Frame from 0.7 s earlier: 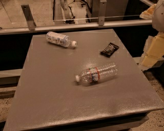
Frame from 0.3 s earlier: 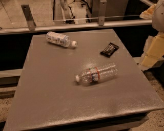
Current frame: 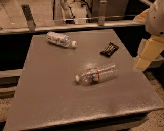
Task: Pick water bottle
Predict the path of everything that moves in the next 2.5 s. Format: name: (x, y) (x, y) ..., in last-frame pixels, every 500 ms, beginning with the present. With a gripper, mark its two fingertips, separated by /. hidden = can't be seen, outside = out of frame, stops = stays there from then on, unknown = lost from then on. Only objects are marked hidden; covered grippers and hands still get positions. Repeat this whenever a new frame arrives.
clear water bottle with red-edged label: (98, 74) (98, 74) (97, 75) (96, 76) (96, 74) (95, 62)
robot gripper: (137, 70)/(135, 20) (122, 84)/(118, 40) (113, 89)/(108, 54) (105, 89)/(102, 65) (102, 84)/(100, 67) (102, 72)/(100, 55)

